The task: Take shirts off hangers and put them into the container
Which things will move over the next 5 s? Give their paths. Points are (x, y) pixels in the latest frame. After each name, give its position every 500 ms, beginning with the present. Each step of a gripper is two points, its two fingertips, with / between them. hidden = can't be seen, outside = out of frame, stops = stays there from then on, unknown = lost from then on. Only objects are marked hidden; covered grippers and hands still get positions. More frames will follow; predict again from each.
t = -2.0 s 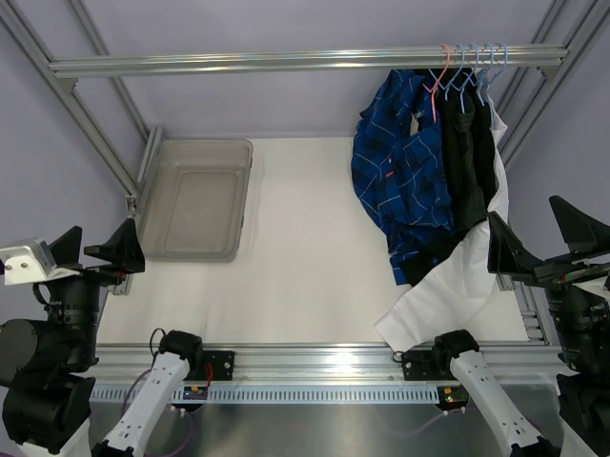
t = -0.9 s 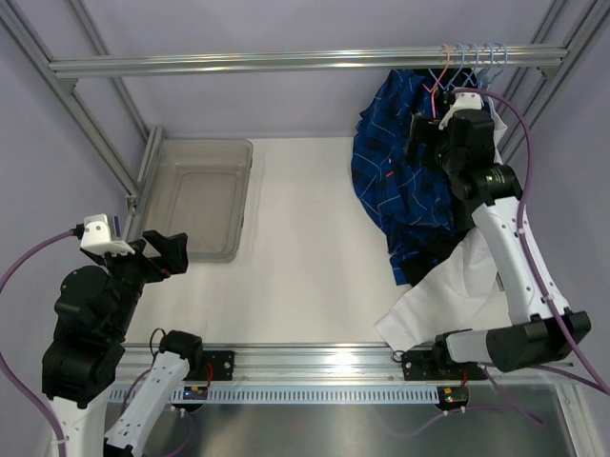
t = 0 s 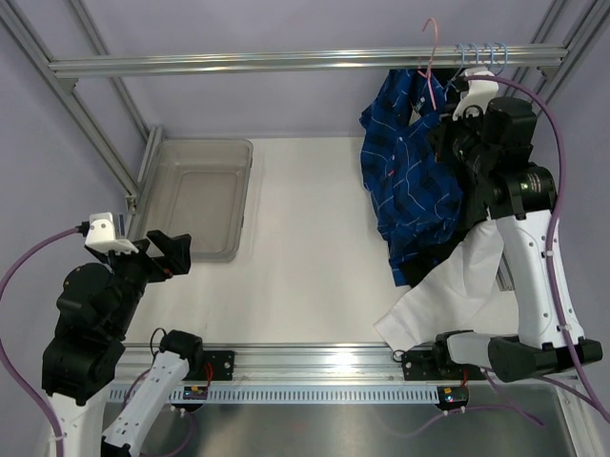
blue plaid shirt: (410, 171) (386, 195) (374, 208) (367, 217) (365, 219) (363, 221) (361, 221) (358, 221) (355, 219) (356, 219) (363, 215)
pink hanger: (431, 97) (380, 160) (354, 183) (338, 193) (335, 192) (332, 191) (332, 186) (327, 184) (319, 185) (309, 185) (307, 183)
black button-up shirt: (434, 176) (423, 172) (418, 171) stops
left gripper: (149, 231)/(190, 236) (179, 169)/(231, 187) (250, 148)/(293, 172) (317, 142)/(346, 168) (319, 155)/(339, 171) (322, 168)/(331, 174) (326, 168)/(333, 170) (325, 166)/(331, 168) (315, 166)/(321, 168) (297, 166)/(302, 168) (292, 166)/(298, 168)
right gripper: (432, 131)/(437, 129) (391, 192)/(396, 188) (367, 216)/(371, 211) (351, 227)/(356, 220) (350, 223)/(363, 206) (349, 220)/(369, 191) (346, 214)/(365, 181) (341, 205)/(358, 179) (344, 198)/(351, 190) (369, 205)/(374, 201) (399, 203)/(404, 199)

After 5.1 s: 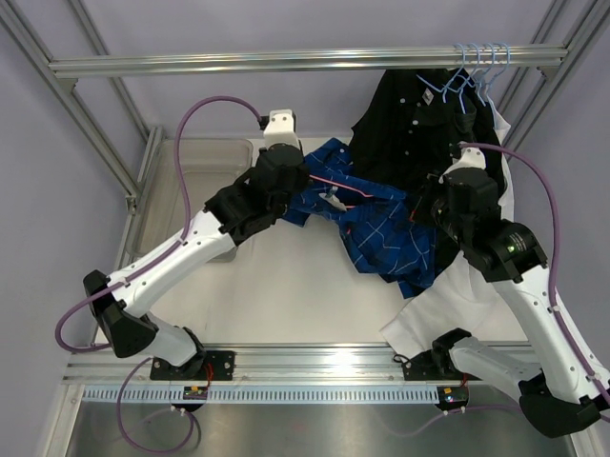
blue plaid shirt: (365, 214) (360, 216) (350, 218) (343, 222) (341, 226) (340, 229) (339, 230) (335, 229) stops
pink hanger: (307, 183) (295, 186) (296, 188) (303, 190) (319, 198) (336, 205) (350, 209) (372, 213) (391, 200) (397, 175) (399, 149)
left gripper: (291, 166)/(296, 168) (279, 171)/(285, 172) (278, 170)/(283, 172) (282, 169)/(288, 171) (303, 177)/(309, 179) (319, 175)/(329, 178) (322, 163)/(341, 168) (293, 174)/(320, 190) (264, 203)/(290, 220) (254, 220)/(279, 231) (249, 233)/(274, 237)
right gripper: (407, 202)/(412, 198) (414, 205)/(419, 201) (408, 221)/(413, 217) (399, 235)/(412, 213) (394, 233)/(419, 199) (386, 229)/(409, 206) (378, 231)/(386, 223) (393, 236)/(398, 232) (415, 230)/(420, 225) (415, 205)/(420, 201) (408, 175)/(412, 171)

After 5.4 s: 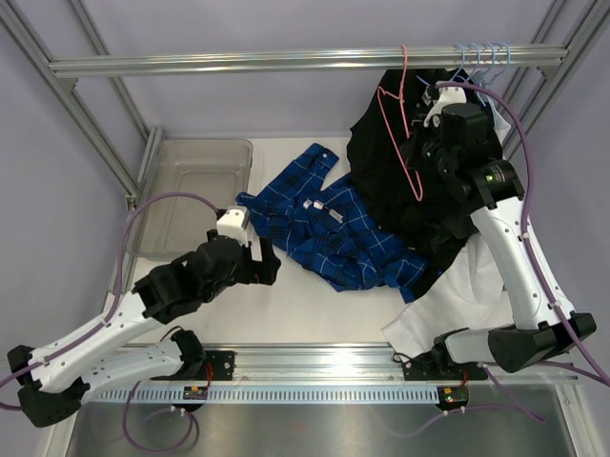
blue plaid shirt: (332, 227) (332, 227) (332, 227) (329, 227) (305, 228) (232, 216) (235, 230) (226, 228) (220, 223) (213, 218) (214, 210)
black button-up shirt: (415, 171) (415, 171) (415, 171) (413, 172) (407, 176) (402, 179) stops
left gripper: (245, 244)/(270, 242) (286, 227)/(313, 227) (323, 215)/(345, 218) (333, 214)/(340, 217) (283, 184)/(288, 186) (145, 147)/(154, 147) (151, 168)/(186, 168) (291, 208)/(319, 212) (287, 219)/(305, 221) (283, 229)/(291, 231) (177, 156)/(190, 156)
right gripper: (401, 149)/(406, 146) (392, 176)/(415, 145) (409, 232)/(442, 213) (410, 256)/(435, 237) (404, 262)/(431, 241) (402, 266)/(430, 244) (400, 263)/(426, 241) (392, 253)/(421, 232) (388, 252)/(416, 230) (384, 252)/(411, 229) (381, 251)/(408, 227)

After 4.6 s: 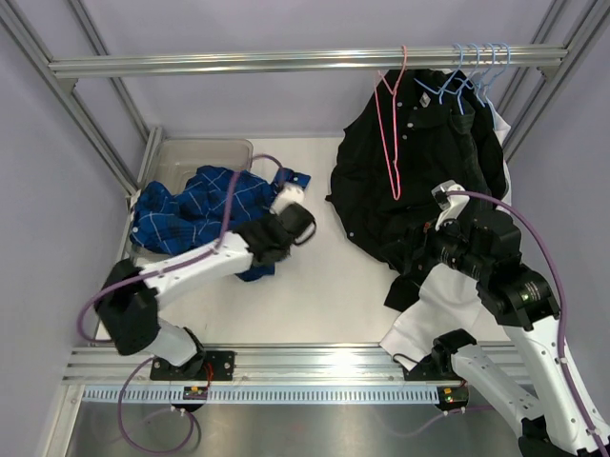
blue plaid shirt: (212, 217) (214, 210) (214, 211) (213, 211) (210, 211) (206, 210) (203, 206) (197, 209) stops
left gripper: (282, 230)/(288, 232) (171, 154)/(189, 155) (195, 141)/(235, 145) (255, 144)/(298, 153) (276, 172)/(300, 181) (262, 167)/(268, 170) (200, 139)/(206, 141) (177, 170)/(183, 172) (181, 178)/(193, 181) (184, 185)/(202, 190) (187, 193)/(212, 199)
right gripper: (383, 251)/(410, 228) (381, 251)/(408, 227) (382, 250)/(408, 227) (378, 252)/(405, 228) (371, 255)/(397, 229) (368, 253)/(395, 226) (370, 251)/(398, 224) (372, 255)/(399, 228) stops

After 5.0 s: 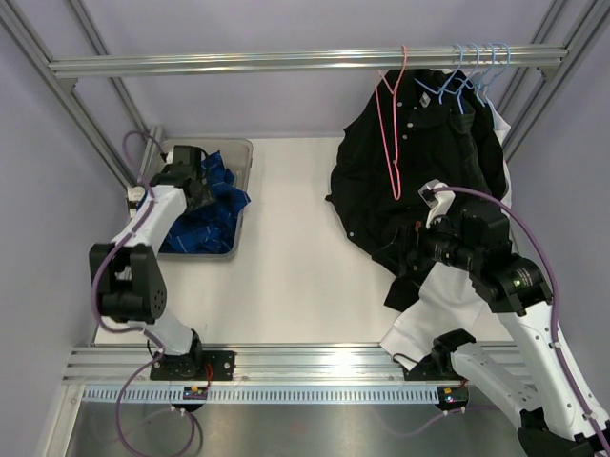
black button-up shirt: (402, 179) (402, 179) (402, 179) (402, 179) (402, 179) (401, 179) (400, 178) (397, 185) (384, 208) (368, 227) (343, 228)
light blue hanger: (441, 109) (441, 109) (441, 109) (441, 109) (441, 109) (438, 108) (437, 107) (430, 127) (392, 181) (353, 221) (308, 207)
left gripper: (187, 193)/(212, 199) (200, 176)/(227, 181) (198, 189)/(221, 188) (168, 144)/(195, 137) (158, 189)/(187, 186) (161, 199)/(190, 196) (164, 198)/(193, 195) (180, 193)/(210, 196) (218, 183)/(252, 202) (251, 175)/(289, 206) (272, 174)/(309, 202)
right gripper: (373, 255)/(400, 228) (371, 252)/(399, 225) (376, 238)/(404, 209) (401, 170)/(433, 137) (421, 135)/(448, 99) (425, 135)/(442, 111) (436, 132)/(441, 128) (430, 156)/(436, 151) (407, 202)/(412, 197) (379, 234)/(384, 229) (332, 216)/(336, 211)

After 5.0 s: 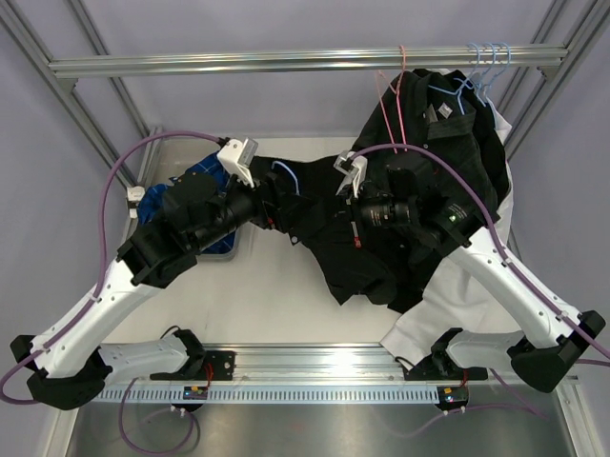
black button-up shirt: (341, 228) (338, 231) (338, 239) (338, 243) (338, 242) (337, 241) (335, 241) (334, 243) (334, 244) (330, 244) (327, 244)
light blue hanger: (305, 206) (300, 202) (305, 201) (305, 198) (301, 196) (294, 199) (286, 205) (278, 213) (271, 220) (273, 216) (276, 211)
left gripper: (274, 174)/(311, 202) (293, 185)/(304, 192) (302, 187)/(307, 190) (301, 185)/(306, 187) (296, 184)/(302, 186) (290, 187)/(296, 189) (282, 194)/(288, 196) (273, 202)/(279, 205) (264, 210)/(270, 213) (264, 207)/(269, 209) (264, 201)/(270, 204)
right gripper: (329, 215)/(334, 210) (325, 209)/(330, 205) (329, 212)/(346, 188) (328, 210)/(344, 175) (321, 205)/(329, 172) (323, 200)/(330, 185) (341, 200)/(346, 195) (365, 202)/(370, 198) (389, 205)/(394, 201) (388, 201)/(393, 197) (384, 197)/(389, 192)

